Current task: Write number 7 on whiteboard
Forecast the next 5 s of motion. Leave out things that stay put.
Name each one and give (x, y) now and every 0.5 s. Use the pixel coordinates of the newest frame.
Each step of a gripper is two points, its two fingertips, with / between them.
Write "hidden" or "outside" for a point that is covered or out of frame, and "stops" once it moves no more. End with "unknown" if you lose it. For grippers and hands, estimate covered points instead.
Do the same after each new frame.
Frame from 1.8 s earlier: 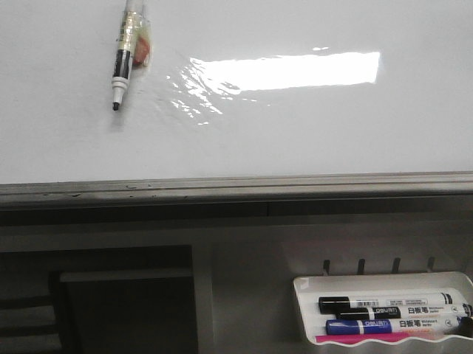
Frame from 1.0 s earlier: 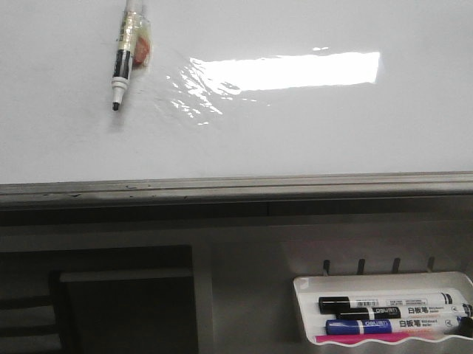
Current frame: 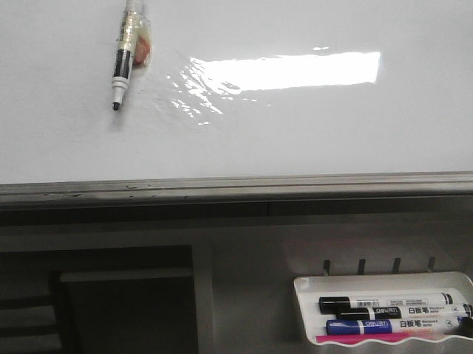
black whiteboard marker with taped red magnet: (128, 50) (128, 50) (128, 50) (128, 50) (131, 54) (134, 57) (123, 49) (120, 31) (172, 37) (192, 41) (213, 45)
left gripper: outside outside outside outside outside outside (143, 44)/(129, 38) (147, 28)/(131, 20) (204, 42)/(186, 27) (225, 46)/(204, 30) (246, 49)/(223, 33)

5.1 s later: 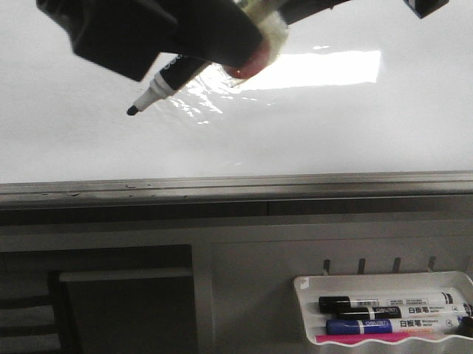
black whiteboard marker with taped red magnet: (217, 46) (283, 17) (321, 1) (299, 0) (297, 8) (343, 6) (335, 81) (315, 41) (265, 31) (266, 36) (259, 37)
left gripper: (250, 50)/(226, 34) outside outside outside outside outside outside outside (255, 26)/(222, 16) (261, 54)/(235, 41) (259, 65)/(238, 50)
right gripper: (285, 15)/(272, 1) outside outside outside outside outside (359, 78)/(374, 90) (363, 22)/(361, 18) (329, 3)/(320, 0) (328, 5)/(318, 0) (331, 10)/(320, 1)

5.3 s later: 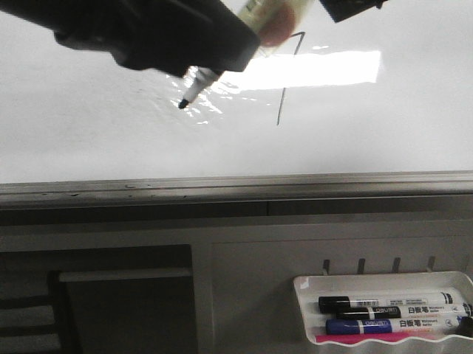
black whiteboard marker with taped red magnet: (244, 34) (99, 1) (131, 58) stops
left gripper: (250, 54)/(229, 41) (105, 2)/(86, 1) (140, 72)/(124, 66) (141, 72)/(125, 67) (92, 30)/(146, 16) outside outside outside outside outside outside

